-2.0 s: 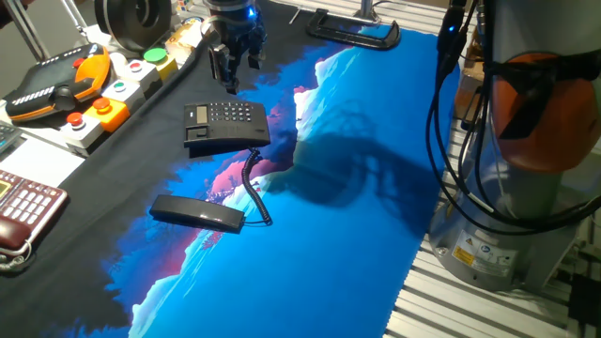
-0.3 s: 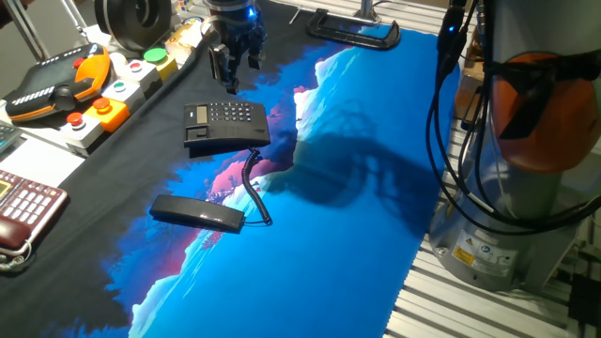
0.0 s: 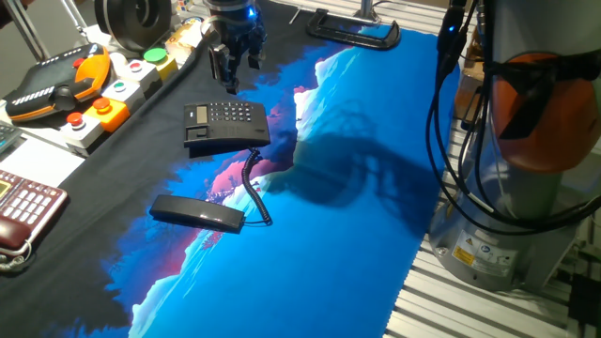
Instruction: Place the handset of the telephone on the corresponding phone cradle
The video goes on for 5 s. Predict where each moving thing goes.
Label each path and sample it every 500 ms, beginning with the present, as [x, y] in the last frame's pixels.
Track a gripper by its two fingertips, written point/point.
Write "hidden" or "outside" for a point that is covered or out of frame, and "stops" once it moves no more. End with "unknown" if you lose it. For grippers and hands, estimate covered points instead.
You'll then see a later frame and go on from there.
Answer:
gripper: [233, 90]/[257, 66] [233, 90]/[257, 66] [233, 90]/[257, 66] [237, 90]/[254, 69] [243, 85]/[249, 79] [245, 84]/[245, 83] [244, 88]/[244, 88] stops

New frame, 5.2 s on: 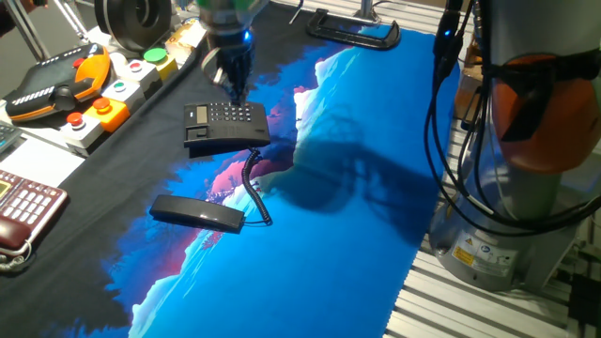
gripper: [239, 99]/[239, 99] [233, 119]/[233, 119] [223, 131]/[223, 131] [219, 142]/[219, 142] [221, 154]/[221, 154] [222, 159]/[222, 159] [222, 160]/[222, 159] [222, 160]/[222, 159] [222, 160]/[222, 160] [221, 160]/[222, 159] [210, 166]/[210, 166]

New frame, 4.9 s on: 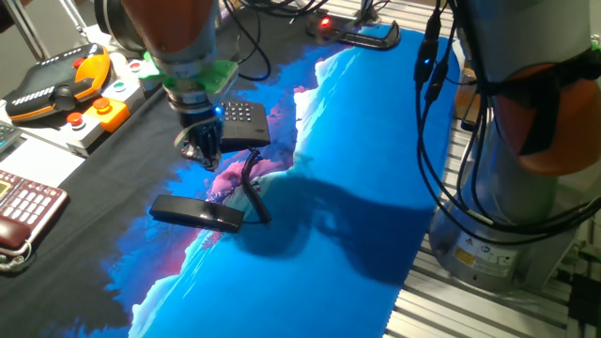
gripper: [210, 166]/[210, 166] [202, 175]/[202, 175] [196, 184]/[196, 184] [193, 197]/[194, 195] [187, 205]/[197, 189] [180, 214]/[198, 183] [179, 221]/[198, 190] [180, 223]/[198, 192] [181, 224]/[198, 195] stops

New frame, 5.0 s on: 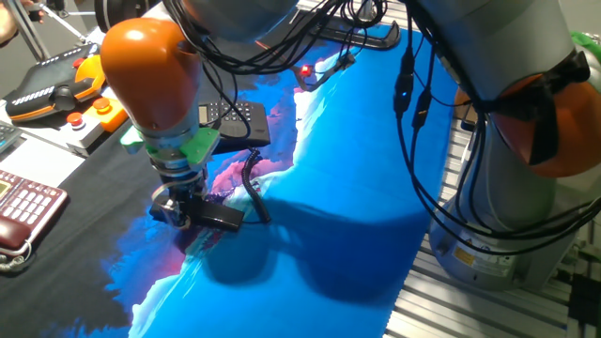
black telephone handset: [197, 213] [197, 213] [195, 209] [197, 190] [201, 172] [208, 160] [212, 155] [213, 155] [213, 154] [215, 149] [219, 142]
gripper: [183, 223]/[197, 199] [186, 221]/[196, 203] [185, 217]/[195, 199] [186, 200]/[195, 183] [191, 181]/[198, 164] [201, 168]/[208, 151] [205, 164]/[211, 148] [204, 164]/[212, 149] [204, 164]/[211, 149] [205, 164]/[211, 148] [211, 144]/[216, 129]

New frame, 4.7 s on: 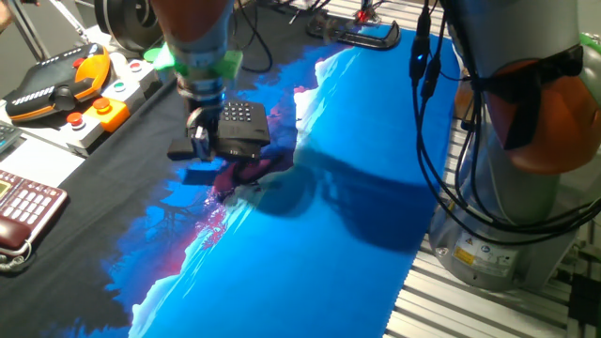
black telephone handset: [215, 148] [222, 137] [227, 131] stops
gripper: [207, 156]/[212, 141] [214, 141]/[218, 126] [220, 136]/[223, 122] stops

